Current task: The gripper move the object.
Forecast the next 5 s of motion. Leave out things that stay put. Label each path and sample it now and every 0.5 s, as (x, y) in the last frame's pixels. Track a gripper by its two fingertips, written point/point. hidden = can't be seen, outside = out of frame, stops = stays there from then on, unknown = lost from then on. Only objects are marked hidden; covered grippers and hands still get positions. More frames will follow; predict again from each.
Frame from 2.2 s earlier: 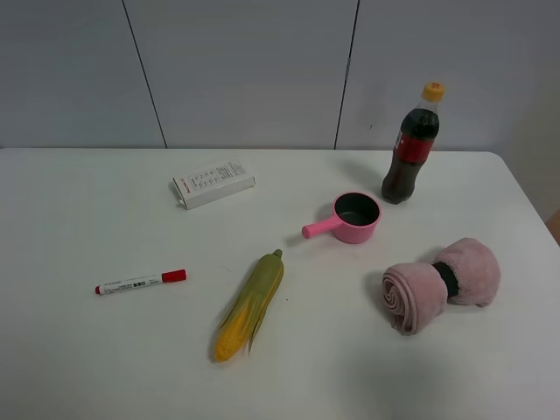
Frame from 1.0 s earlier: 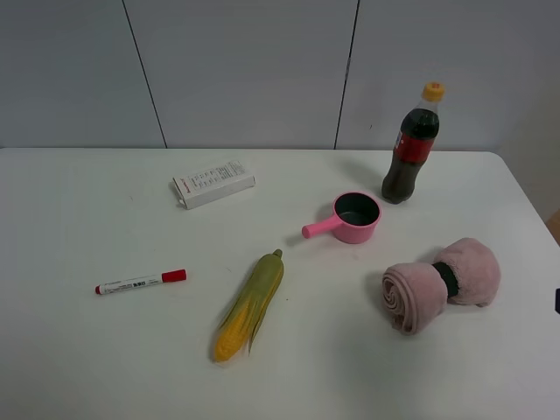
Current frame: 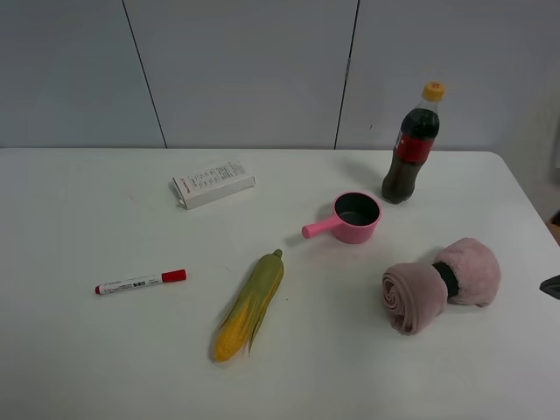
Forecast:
rolled pink towel with black band: (441, 284) (441, 284) (441, 284) (441, 284) (441, 284) (441, 284) (440, 284) (439, 286) (432, 272) (407, 207) (353, 161)
black robot gripper: (550, 220)/(539, 288) (501, 225)/(507, 291) (484, 229)/(499, 291) (466, 234)/(492, 290) (446, 244)/(478, 294) (434, 254)/(465, 299) (436, 262)/(459, 298) (440, 269)/(453, 295) (436, 255)/(446, 280) (418, 194)/(425, 215) (367, 150)/(372, 168)

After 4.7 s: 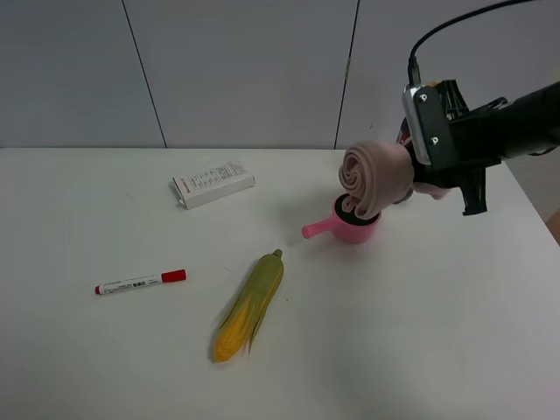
rolled pink towel with black band: (395, 175) (330, 153) (296, 160) (290, 166) (295, 180) (301, 183) stops
black robot gripper: (409, 163)/(415, 181) (344, 142)/(348, 160) (307, 149)/(312, 165) (299, 154)/(304, 170) (296, 147)/(305, 173) (302, 117)/(304, 155) (335, 53)/(318, 110) (433, 5)/(414, 47) outside outside outside

